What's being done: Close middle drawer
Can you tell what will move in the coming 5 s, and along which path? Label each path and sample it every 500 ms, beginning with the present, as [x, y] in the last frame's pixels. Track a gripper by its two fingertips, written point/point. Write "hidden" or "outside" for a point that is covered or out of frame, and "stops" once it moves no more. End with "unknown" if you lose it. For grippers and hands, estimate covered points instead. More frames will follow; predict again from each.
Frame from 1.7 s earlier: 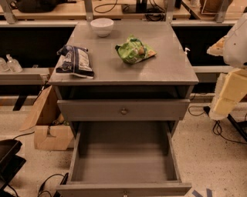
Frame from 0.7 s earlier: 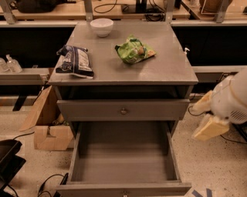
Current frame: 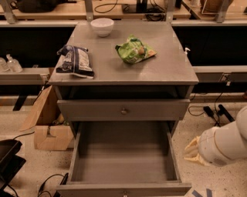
grey wooden drawer: [124, 157] [124, 157] [124, 157] [124, 157] [124, 157] [124, 157] [124, 157] [124, 157] [124, 155] [124, 150] [124, 145]
robot gripper: [184, 152]/[184, 157] [184, 151]/[184, 157] [178, 163]/[178, 167] [171, 180]/[171, 182] [164, 195]/[164, 195] [160, 195]/[160, 195] [155, 195]/[155, 195] [149, 195]/[149, 195] [144, 195]/[144, 195] [142, 189]/[142, 192] [141, 182]/[141, 185]

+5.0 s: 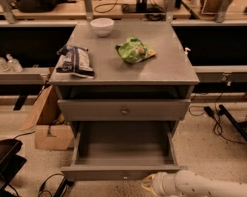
grey wooden drawer: [124, 145] [124, 141] [124, 137] [124, 134] [124, 130] [124, 127] [124, 125] [124, 124] [124, 123] [124, 123] [124, 119]
robot gripper: [141, 182]/[141, 185] [140, 175]/[140, 178] [140, 174]/[140, 177] [140, 166]/[140, 169] [141, 159]/[141, 162] [142, 153]/[142, 155] [142, 150]/[142, 152] [142, 148]/[142, 150] [142, 146]/[141, 152] [143, 145]/[139, 155] [146, 139]/[139, 166]

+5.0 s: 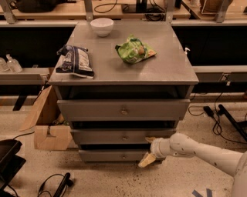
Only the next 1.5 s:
robot gripper: [146, 139]/[139, 166] [146, 138]/[139, 163] [143, 142]/[138, 156] [146, 149]/[144, 154]

